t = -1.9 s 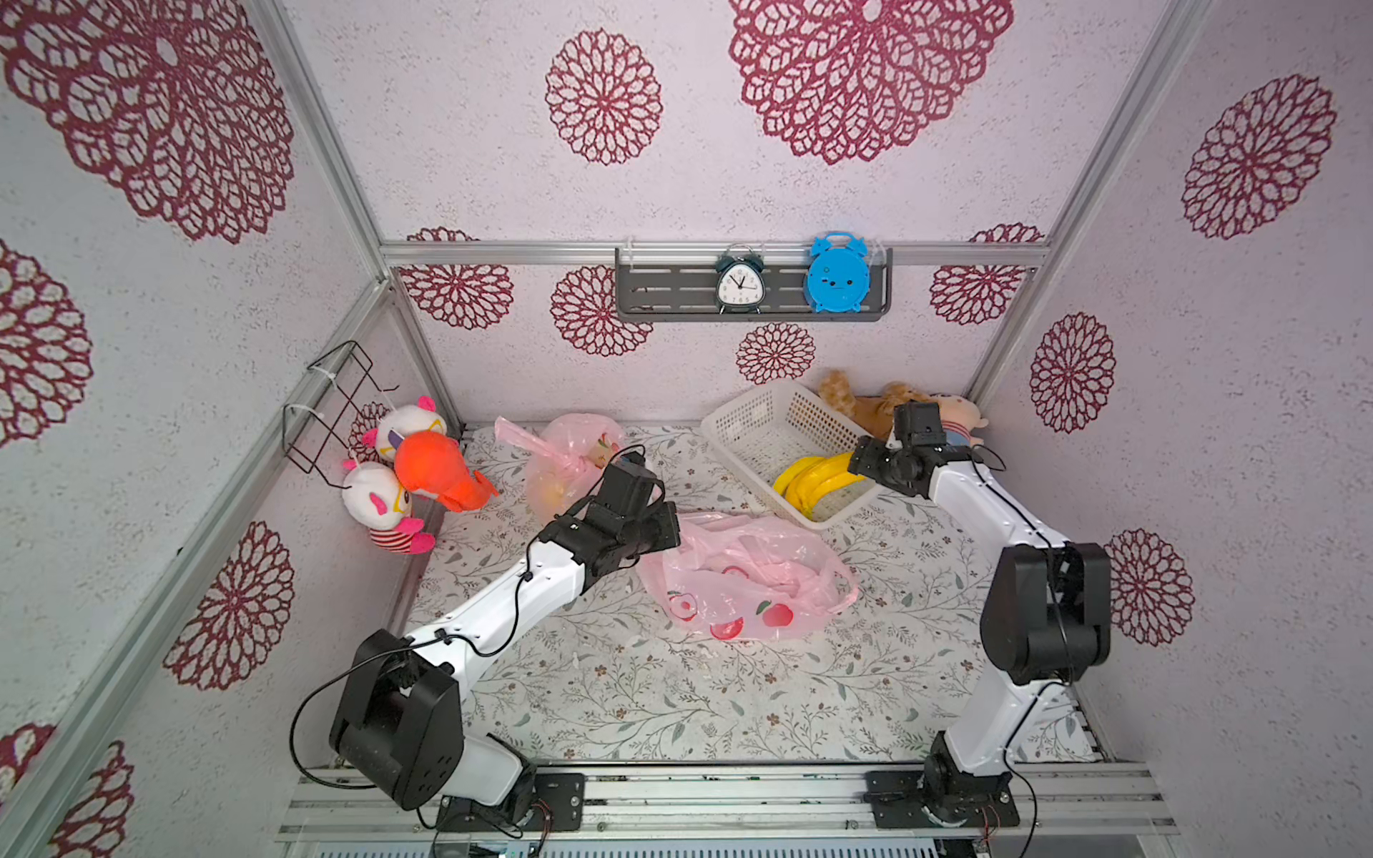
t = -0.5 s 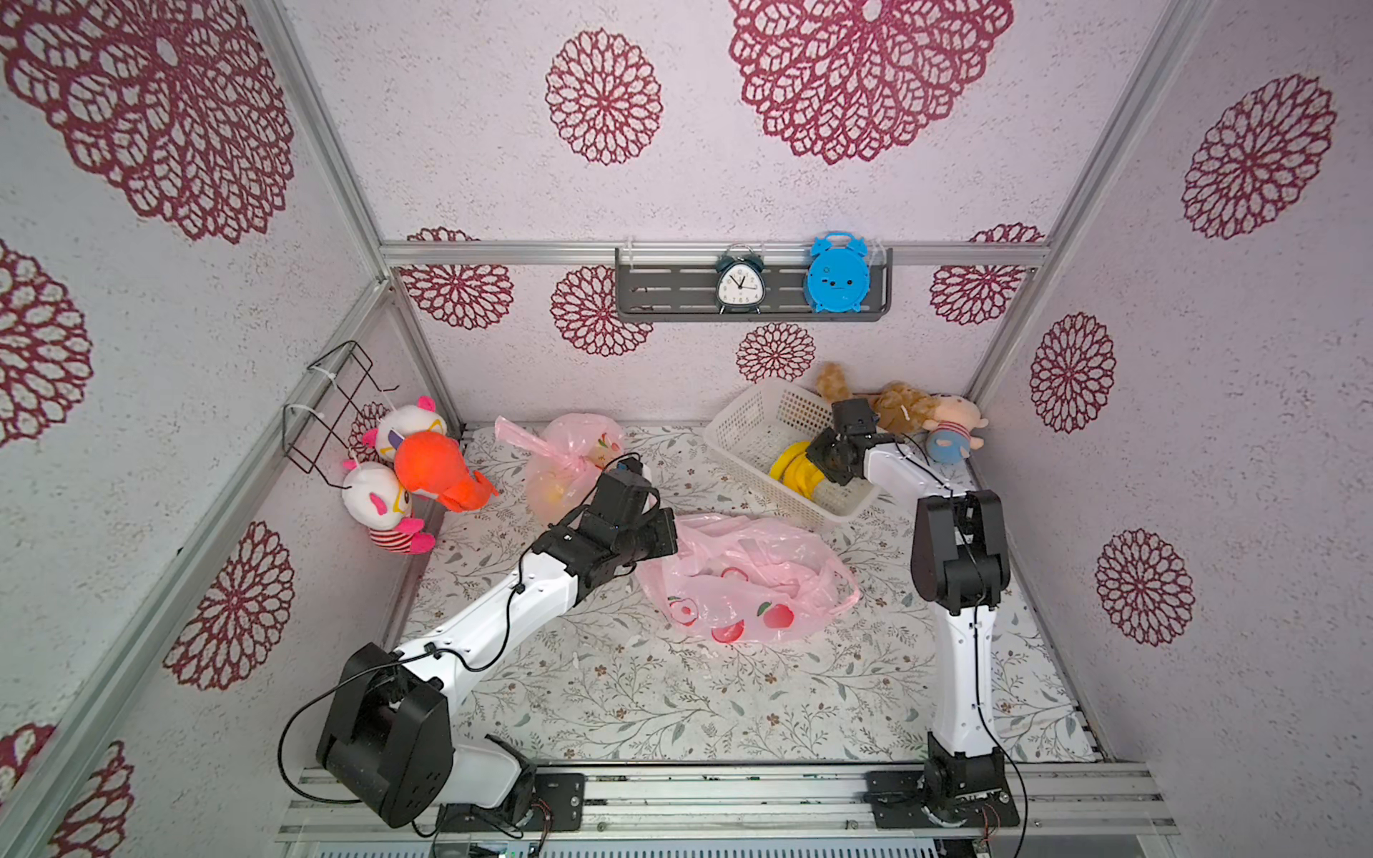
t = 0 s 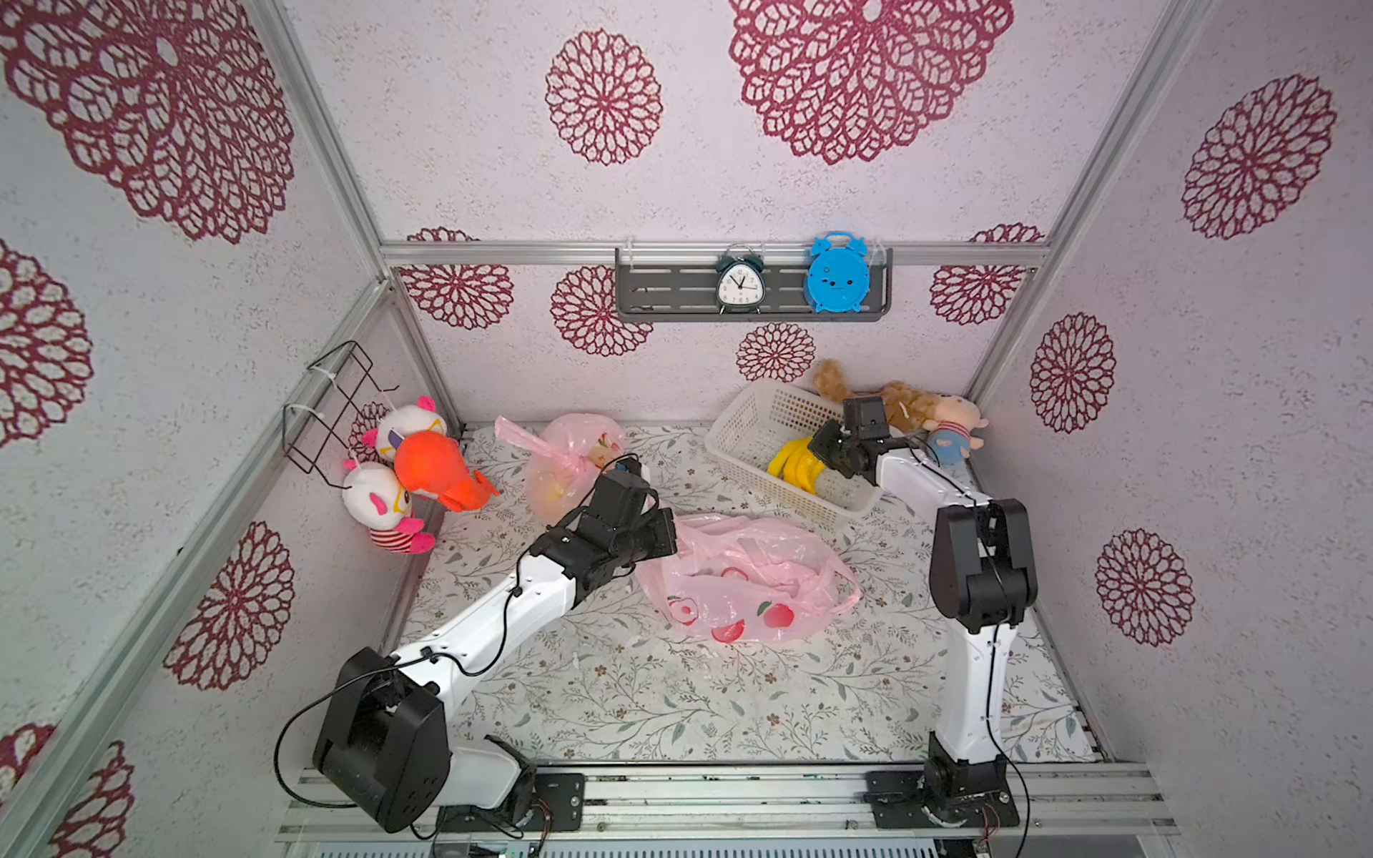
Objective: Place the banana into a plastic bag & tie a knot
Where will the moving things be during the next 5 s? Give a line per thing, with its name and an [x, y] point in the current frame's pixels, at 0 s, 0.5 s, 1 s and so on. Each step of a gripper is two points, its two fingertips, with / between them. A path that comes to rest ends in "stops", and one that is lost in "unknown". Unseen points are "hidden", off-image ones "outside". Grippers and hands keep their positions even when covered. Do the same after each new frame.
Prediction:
yellow banana bunch: [800, 465] [804, 465] [806, 459] [822, 448] [810, 426] [764, 466] [731, 513] [717, 538] [705, 551] [702, 562] [710, 571]
pink fruit-print plastic bag: [747, 575] [747, 575] [747, 575] [747, 575] [748, 575] [737, 571] [724, 569] [718, 570] stops
robot's left gripper: [672, 529]/[674, 529] [673, 530]/[675, 529] [674, 530]/[675, 530] [673, 532]/[675, 532] [674, 533]/[675, 532] [688, 503]/[690, 503] [688, 502]/[689, 501] [684, 505]/[685, 505] [682, 508]/[683, 508] [670, 525]/[671, 525] [655, 525]/[656, 525]
robot's right gripper: [817, 443]/[820, 445] [808, 422]/[835, 438] [780, 464]/[818, 484] [794, 472]/[806, 478] [792, 428]/[807, 431] [747, 528]/[760, 514] [733, 562]/[743, 544] [737, 581]/[745, 562] [743, 605]/[747, 586] [728, 612]/[736, 560] [726, 511]/[769, 471]

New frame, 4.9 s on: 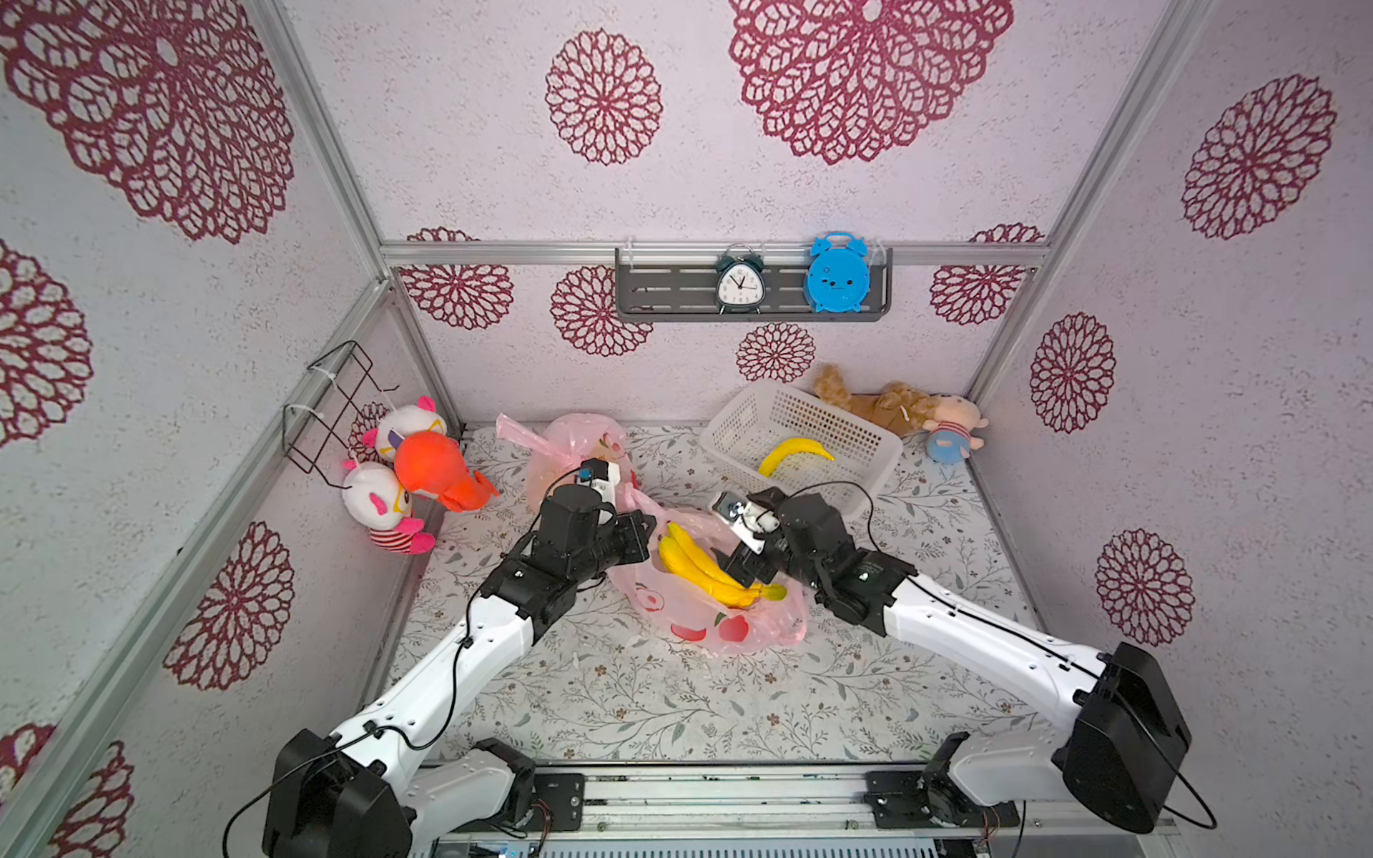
single yellow banana: [796, 450] [794, 450] [798, 450] [803, 449] [812, 439] [764, 456] [713, 514] [700, 557] [709, 564] stops
robot's right gripper: [715, 548]/[749, 499] [785, 458]/[833, 452] [756, 443]/[798, 455] [766, 467]/[788, 471] [787, 459]/[798, 460] [761, 473]/[772, 470] [725, 568]/[731, 556] [720, 606]/[721, 594] [705, 596]/[713, 546] [770, 548]/[806, 515] [791, 617]/[821, 582]

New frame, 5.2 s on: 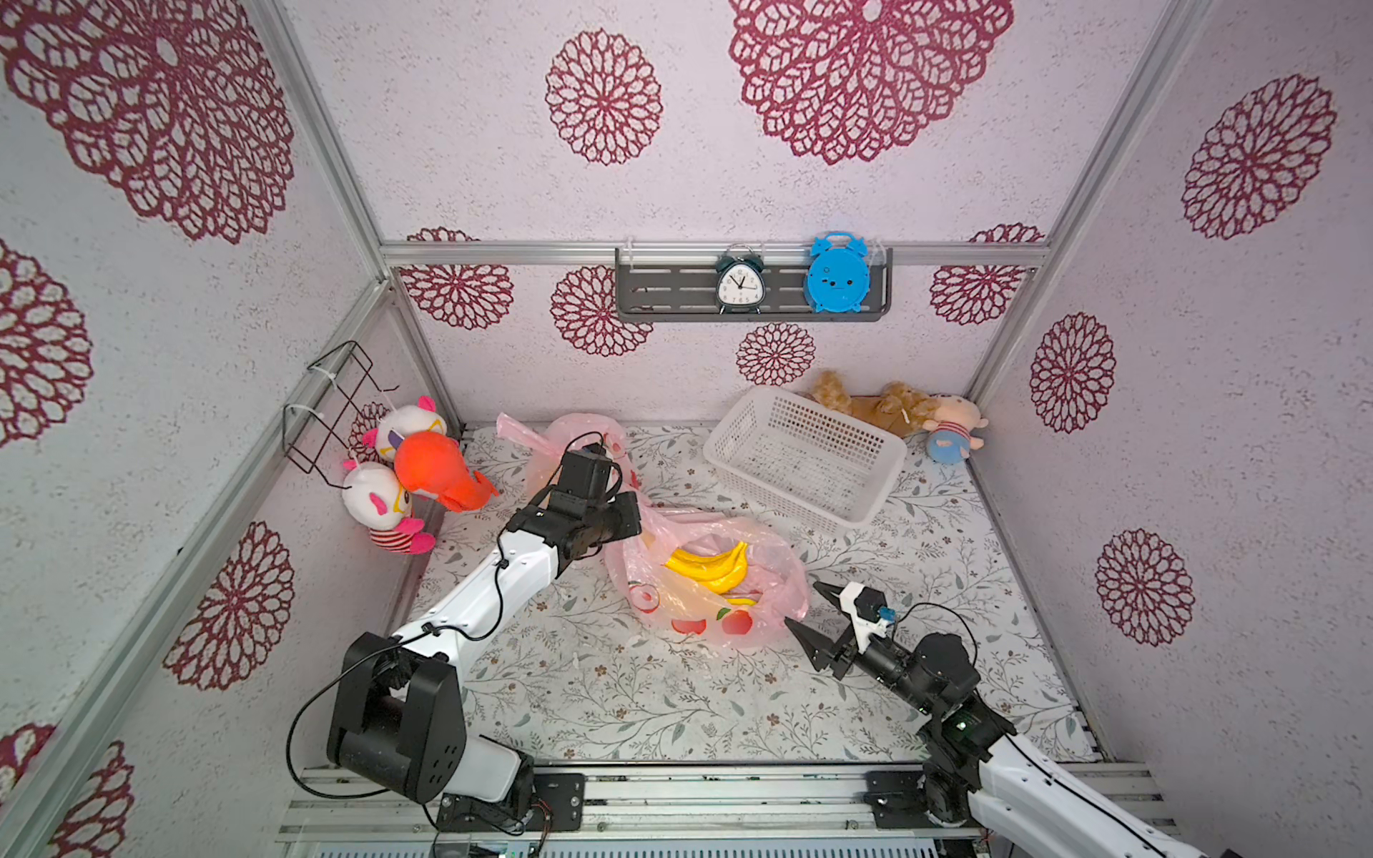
yellow banana bunch: [710, 577] [710, 577] [702, 577] [698, 572] [699, 601] stops
single yellow banana: [710, 562] [710, 562] [709, 561] [711, 562] [706, 592] stops
pink fruit-print plastic bag: [708, 577] [708, 577] [704, 569] [705, 539] [712, 543] [710, 552] stops
robot's left gripper: [632, 515]/[633, 514] [632, 515]/[634, 515] [631, 517]/[633, 516] [623, 463]/[625, 463] [629, 460]/[631, 460] [619, 471]/[620, 471] stops
robot's right gripper: [785, 621]/[812, 588] [780, 620]/[805, 593] [788, 563]/[789, 562] [798, 474]/[799, 473] [808, 450]/[813, 449] [811, 463]/[852, 452] [800, 497]/[837, 465] [778, 517]/[804, 476] [747, 519]/[781, 477] [763, 514]/[795, 472] [763, 507]/[790, 471]

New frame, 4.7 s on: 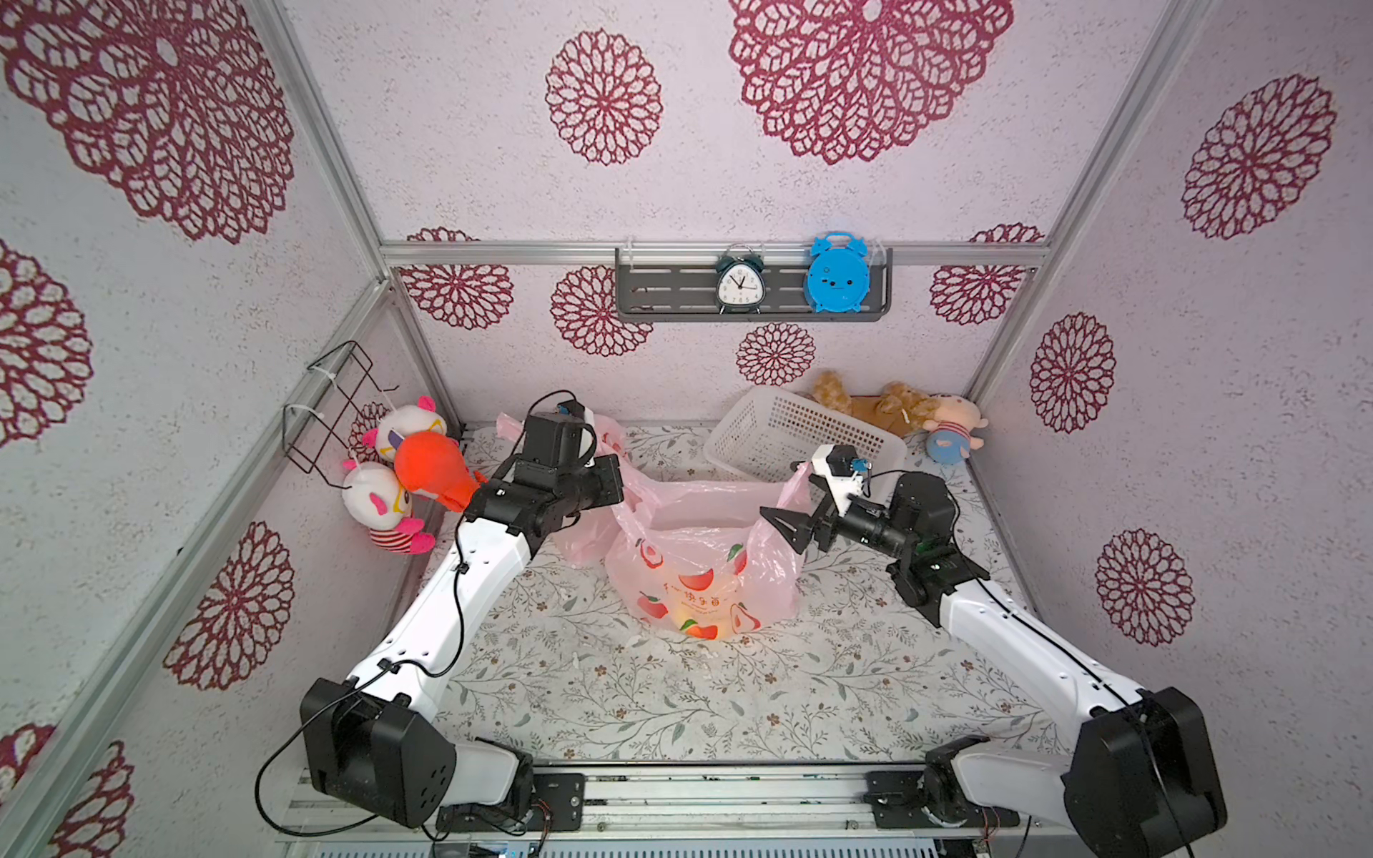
yellow banana bunch: [701, 609] [701, 609] [709, 601] [726, 583] [725, 601] [725, 601] [725, 601] [725, 601] [725, 599] [720, 597] [706, 568]
pink fruit-print plastic bag: [704, 553] [705, 552] [714, 543] [732, 527] [738, 543] [738, 543] [738, 543] [738, 543] [736, 538] [736, 535] [727, 512]
robot's left gripper: [615, 476]/[617, 475] [616, 476]/[618, 476] [618, 476]/[619, 475] [631, 457]/[633, 457] [628, 460]/[668, 463] [602, 496]/[653, 511] [629, 473]/[654, 501] [632, 457]/[658, 490] [646, 448]/[668, 481] [661, 439]/[673, 458] [669, 426]/[670, 427]
robot's right gripper: [762, 510]/[791, 467] [764, 508]/[787, 480] [777, 488]/[778, 487] [794, 454]/[795, 453] [820, 469]/[821, 469] [819, 463]/[819, 463] [817, 467]/[818, 467] [815, 468]/[816, 468] [814, 461]/[814, 460] [801, 467]/[802, 467] [801, 461]/[802, 461]

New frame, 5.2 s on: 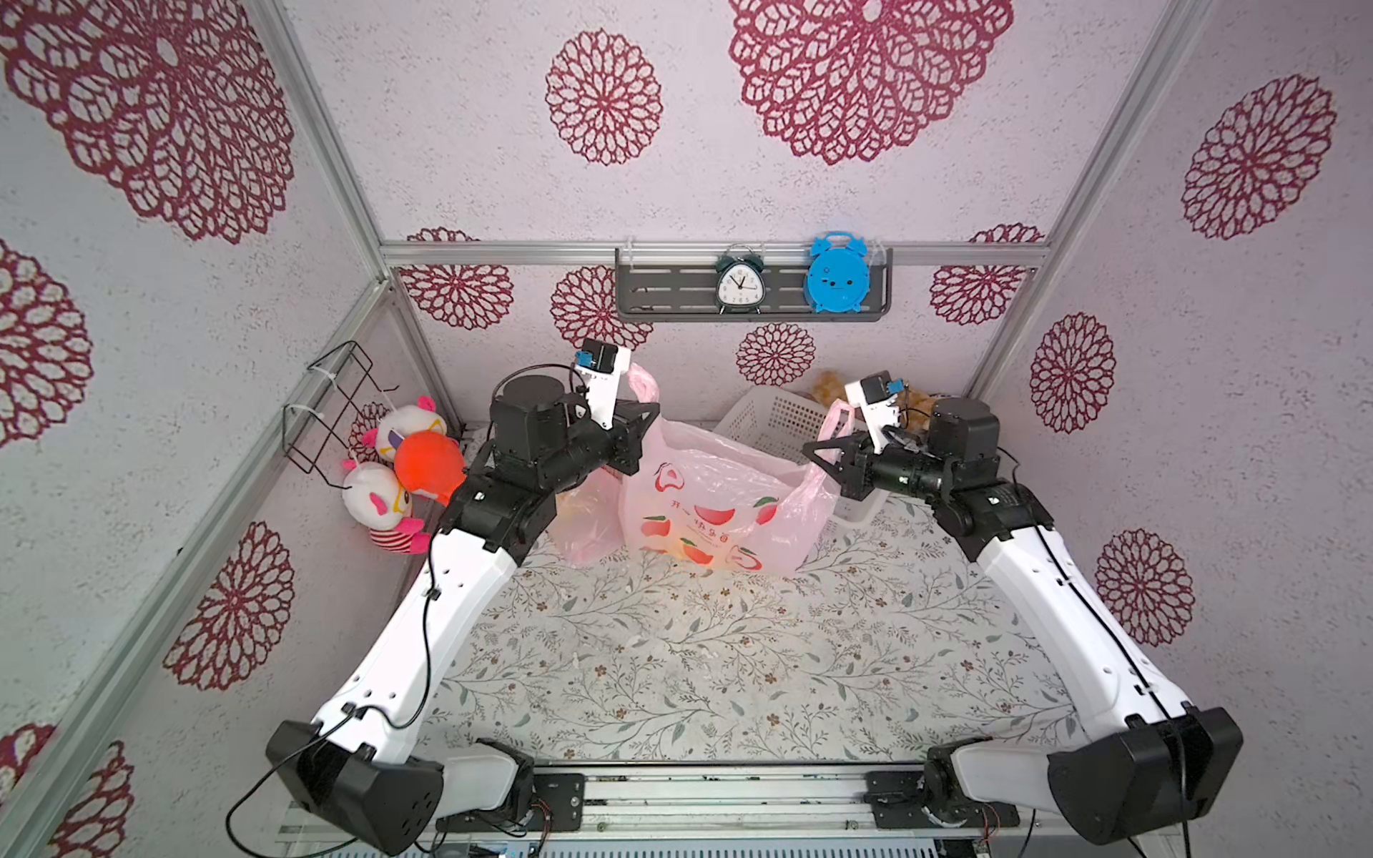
yellow banana bunch: [699, 549] [717, 631] [717, 654] stops
pink fruit-print plastic bag: [721, 498] [727, 560] [719, 594] [719, 593] [720, 592] [721, 588] [724, 593] [725, 613] stops
robot's left gripper: [656, 408]/[658, 408] [641, 453]/[642, 454] [637, 483]/[638, 483] [635, 483]/[637, 484] [636, 485]/[638, 485] [637, 483]/[639, 483] [681, 510]/[682, 511] [694, 518]/[695, 519] [719, 533]/[721, 536] [682, 516]/[721, 553] [673, 524]/[714, 556]
robot's right gripper: [803, 449]/[804, 449] [793, 463]/[793, 463] [771, 499]/[795, 476] [787, 495]/[819, 474] [768, 511]/[798, 489] [780, 496]/[781, 495] [764, 499]/[765, 498] [751, 550]/[751, 549] stops

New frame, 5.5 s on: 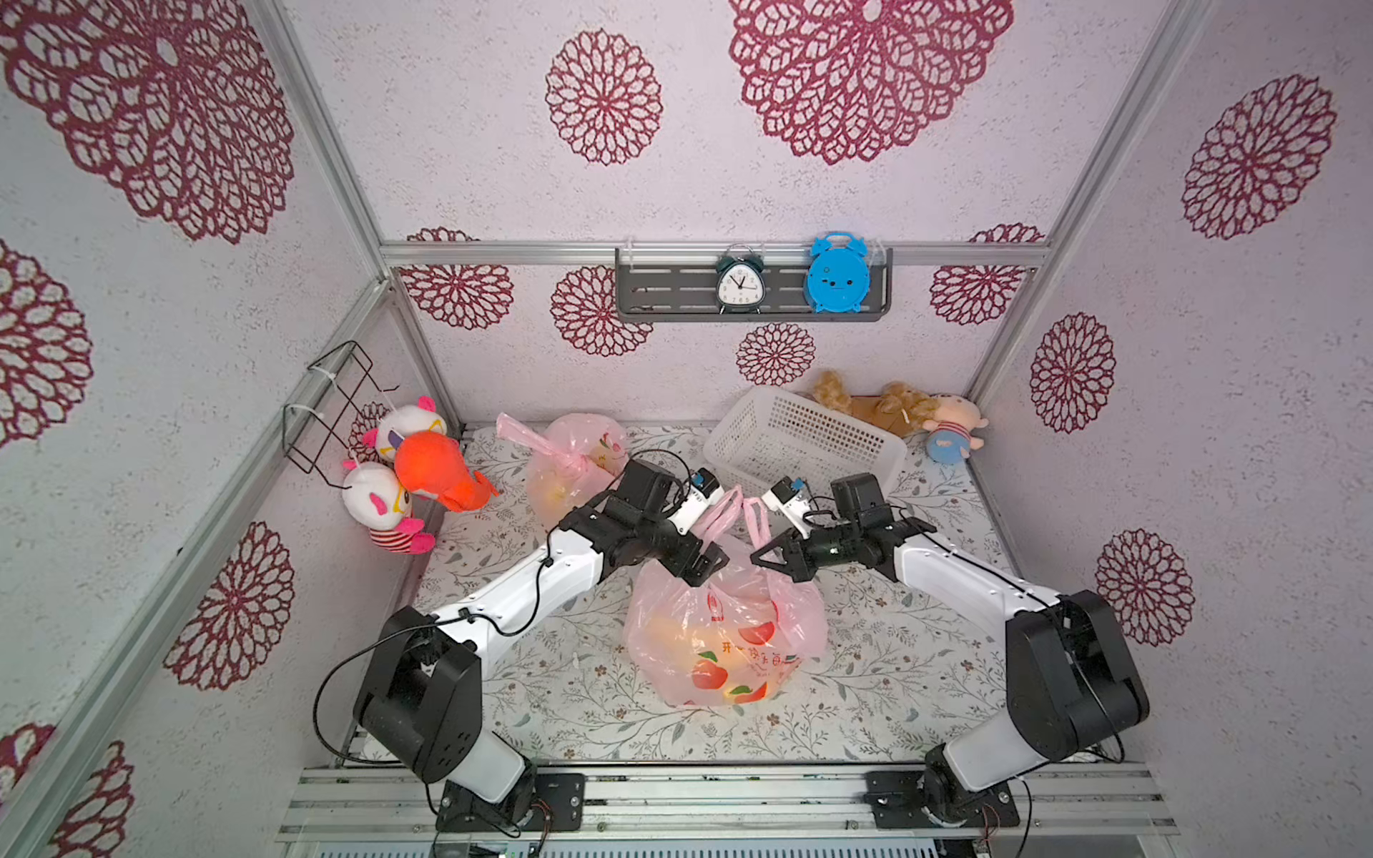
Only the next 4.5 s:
robot's left gripper: [689, 529]/[726, 562] [702, 550]/[703, 552] [708, 555]/[709, 556] [711, 555]/[718, 562] [711, 550]/[726, 564] [721, 553]/[722, 553] [714, 555]/[715, 556] stops
robot's right gripper: [752, 559]/[753, 559] [751, 554]/[751, 554] [742, 554]/[743, 553] [723, 561]/[724, 560] [720, 563]/[720, 562] [717, 567]/[720, 562] [757, 525]/[772, 513] [730, 496]/[737, 500] [703, 505]/[704, 507] [712, 524]/[710, 522]

